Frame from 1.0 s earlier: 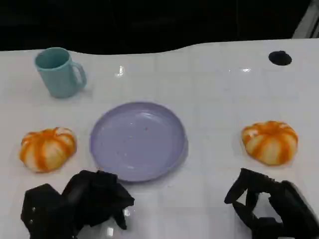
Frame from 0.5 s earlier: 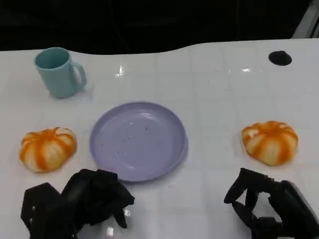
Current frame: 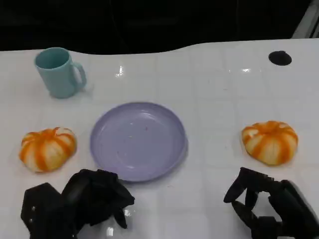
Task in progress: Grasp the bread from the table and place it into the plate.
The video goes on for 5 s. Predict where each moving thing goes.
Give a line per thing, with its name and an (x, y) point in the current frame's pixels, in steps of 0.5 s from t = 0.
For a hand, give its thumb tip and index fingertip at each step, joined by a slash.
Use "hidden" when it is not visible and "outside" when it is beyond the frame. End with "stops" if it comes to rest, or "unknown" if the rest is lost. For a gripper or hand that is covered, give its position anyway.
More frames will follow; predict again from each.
orange striped bread: (270, 142) (270, 142) (270, 142) (270, 142) (270, 142) (270, 141) (268, 141) (256, 140) (225, 136) (194, 132) (171, 135)
left robot hand: (126, 228)/(134, 200) (126, 228)/(135, 201) (127, 228)/(135, 201) (127, 227)/(135, 200) (126, 230)/(135, 202) (126, 231)/(135, 204) (127, 231)/(135, 205) (128, 232)/(134, 208) stops
right robot hand: (233, 202)/(224, 201) (242, 189)/(231, 177) (255, 172)/(242, 140) (260, 170)/(247, 131) (265, 167)/(251, 125) (266, 167)/(254, 124) (262, 164)/(252, 129) (248, 161)/(240, 136) (219, 157)/(211, 133) (190, 154)/(182, 130) (168, 156)/(159, 132)

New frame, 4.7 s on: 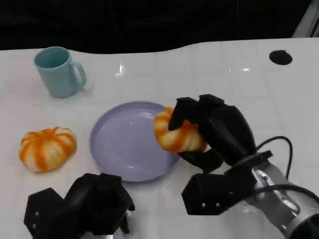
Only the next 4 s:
orange striped bread: (181, 130) (164, 137) (147, 145) (142, 151) (146, 153) stops
left robot hand: (128, 233)/(134, 209) (128, 233)/(134, 209) (129, 233)/(135, 210) (129, 233)/(135, 209) (130, 233)/(136, 209) (133, 231)/(138, 205) (137, 230)/(138, 200) stops
right robot hand: (178, 153)/(170, 129) (161, 159)/(152, 133) (147, 161)/(135, 129) (143, 162)/(127, 115) (162, 168)/(148, 124) (195, 178)/(182, 147) (222, 192)/(209, 173) (234, 201)/(223, 191) (238, 201)/(227, 200)

